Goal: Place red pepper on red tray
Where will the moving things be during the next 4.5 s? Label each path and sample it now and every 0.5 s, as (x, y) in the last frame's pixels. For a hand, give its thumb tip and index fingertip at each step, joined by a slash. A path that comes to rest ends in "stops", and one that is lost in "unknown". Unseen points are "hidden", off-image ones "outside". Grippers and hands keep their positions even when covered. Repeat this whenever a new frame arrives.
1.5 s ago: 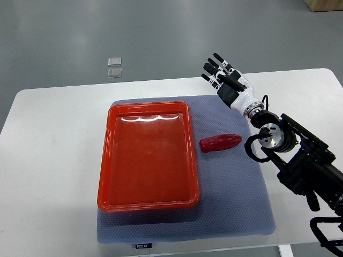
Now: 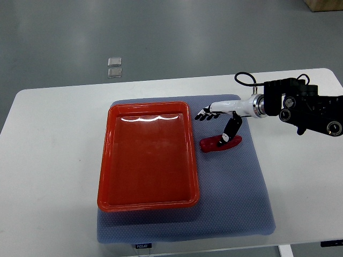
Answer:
red pepper: (220, 143) (220, 143) (220, 143) (223, 129) (186, 129) (148, 135) (152, 145) (154, 149) stops
black and white robot hand: (219, 145)/(196, 118) (220, 149)/(199, 127) (220, 154)/(202, 137) (224, 138)/(209, 125) (189, 138)/(173, 126) (152, 142)/(136, 131) (153, 151)/(139, 140) (147, 151)/(127, 130) (179, 77)/(162, 65) (217, 68)/(210, 48)

